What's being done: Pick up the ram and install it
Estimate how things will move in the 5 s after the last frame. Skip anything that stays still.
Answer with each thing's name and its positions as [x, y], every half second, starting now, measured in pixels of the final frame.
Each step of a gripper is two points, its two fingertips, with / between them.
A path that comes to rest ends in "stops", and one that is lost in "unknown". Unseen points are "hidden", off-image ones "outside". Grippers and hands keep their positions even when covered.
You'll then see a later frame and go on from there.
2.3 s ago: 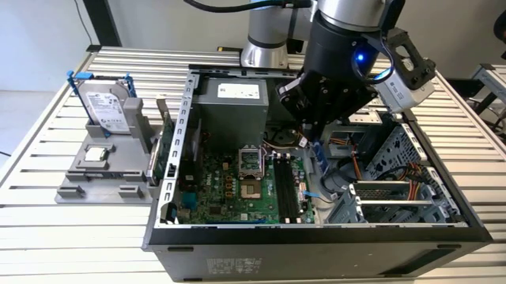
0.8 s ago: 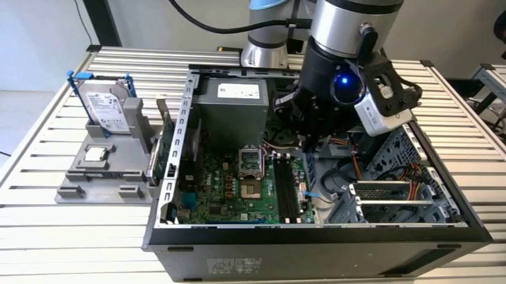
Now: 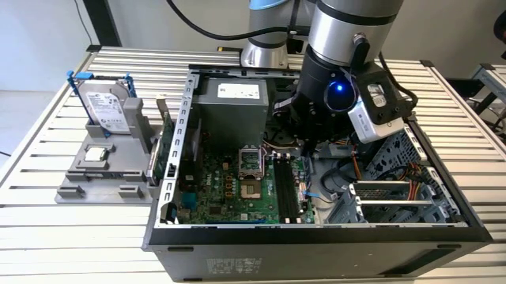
blue RAM stick: [308, 165] [307, 166] [306, 167] [305, 169] [305, 170] [304, 171] [304, 173] [303, 174] [303, 176] stops
gripper: [306, 152]/[306, 152] [306, 153]/[306, 153] [305, 155]/[305, 155] [304, 157]/[304, 157] [304, 158]/[304, 158] [303, 161]/[303, 161] [302, 162]/[302, 162] [302, 163]/[302, 163] [302, 165]/[302, 165] stops

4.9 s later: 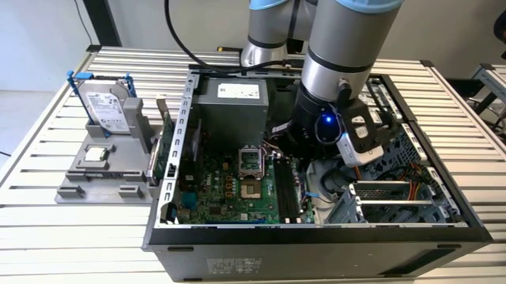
gripper: [301, 168]/[301, 168] [302, 169]/[302, 169] [301, 171]/[301, 171] [300, 174]/[300, 174] [300, 175]/[300, 175] [300, 175]/[300, 175] [299, 177]/[299, 177] stops

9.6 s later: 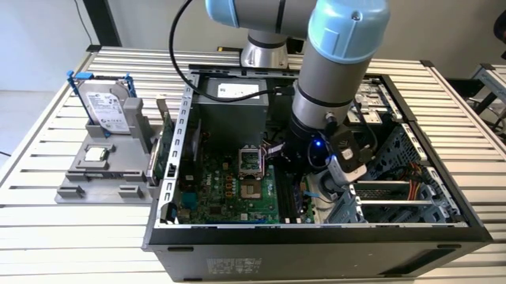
gripper: [294, 181]/[294, 181] [294, 181]/[294, 181] [294, 182]/[294, 182] [293, 182]/[293, 182] [293, 182]/[293, 182] [316, 179]/[273, 178] [318, 176]/[274, 175] [321, 169]/[276, 168] [325, 162]/[278, 161] [318, 161]/[284, 161] [300, 164]/[300, 164]

